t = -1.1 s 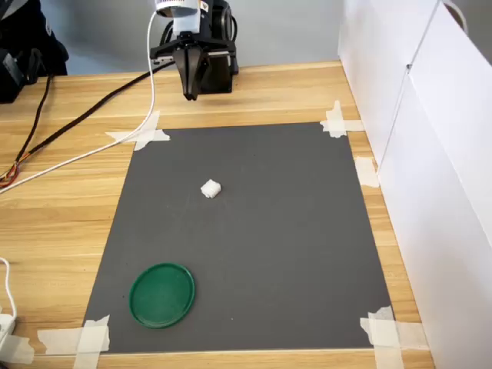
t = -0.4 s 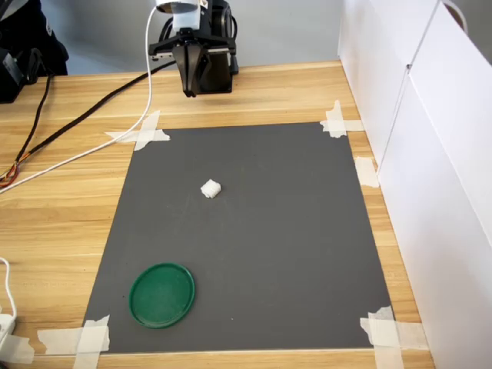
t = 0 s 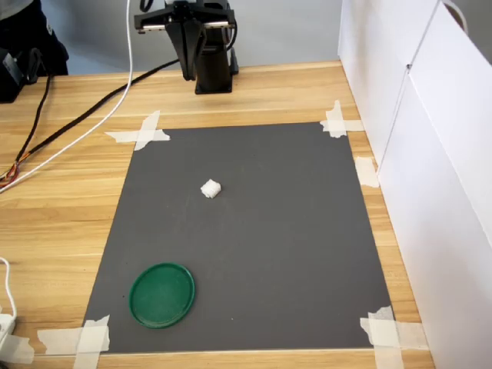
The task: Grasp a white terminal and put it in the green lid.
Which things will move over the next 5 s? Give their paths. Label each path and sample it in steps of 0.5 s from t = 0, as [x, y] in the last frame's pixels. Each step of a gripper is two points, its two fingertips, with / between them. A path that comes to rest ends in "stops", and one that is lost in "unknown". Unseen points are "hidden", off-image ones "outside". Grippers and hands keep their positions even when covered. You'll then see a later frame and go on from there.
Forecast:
gripper: [190, 79]/[190, 79] [190, 89]/[190, 89] [203, 93]/[203, 93] [196, 110]/[188, 117] [219, 106]/[197, 140] [217, 142]/[196, 171] [221, 157]/[201, 186] [221, 167]/[196, 197] [222, 168]/[197, 196] [222, 174]/[197, 202] [222, 175]/[198, 204]

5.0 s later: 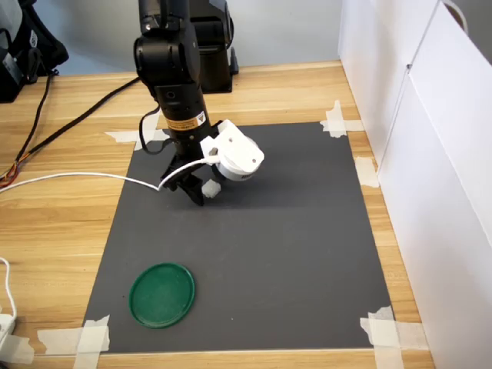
white terminal: [211, 188] [212, 188] [208, 194] hidden hidden hidden [152, 287] stops
gripper: [222, 175]/[198, 204] [217, 181]/[204, 196] [210, 191]/[196, 206] [161, 241]/[139, 257] [158, 273]/[136, 290] [168, 270]/[131, 300] [154, 224]/[118, 238] [137, 58]/[137, 58] [163, 77]/[162, 77] [181, 92]/[181, 92] [181, 89]/[181, 89]

